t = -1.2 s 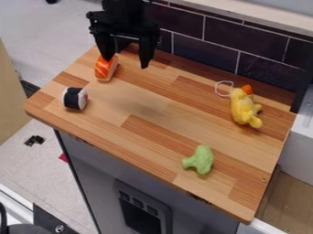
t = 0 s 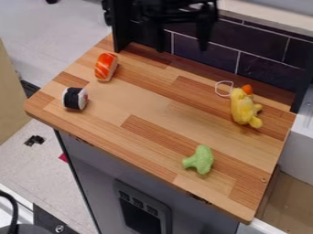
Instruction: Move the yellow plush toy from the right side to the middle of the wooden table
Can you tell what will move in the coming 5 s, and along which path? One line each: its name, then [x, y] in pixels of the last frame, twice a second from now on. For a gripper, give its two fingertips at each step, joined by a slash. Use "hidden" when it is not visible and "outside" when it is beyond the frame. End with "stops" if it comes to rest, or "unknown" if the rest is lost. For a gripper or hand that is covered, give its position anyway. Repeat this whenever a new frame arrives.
yellow plush duck: [245, 106] [245, 106] [245, 106] [245, 106] [245, 106] [248, 108] [250, 107] [250, 100] [238, 75] [181, 31] [133, 35]
black robot gripper: [160, 52]/[203, 51] [195, 67]/[239, 66] [216, 82]/[260, 82] [221, 95]/[263, 96] [220, 106]/[260, 109] [226, 112]/[259, 114] [236, 112]/[259, 112] [236, 105]/[258, 105] [223, 77]/[246, 77] [168, 31]/[189, 32] [122, 37]/[142, 41]

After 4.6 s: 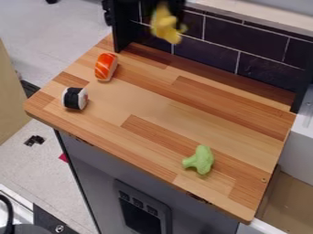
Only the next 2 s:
yellow plush duck: [166, 22] [134, 40] [141, 63] [147, 86] [154, 109]
black robot gripper: [154, 22]/[174, 24] [123, 42]/[144, 45] [128, 65]/[151, 69] [134, 88]/[158, 93] [139, 111]/[165, 117]

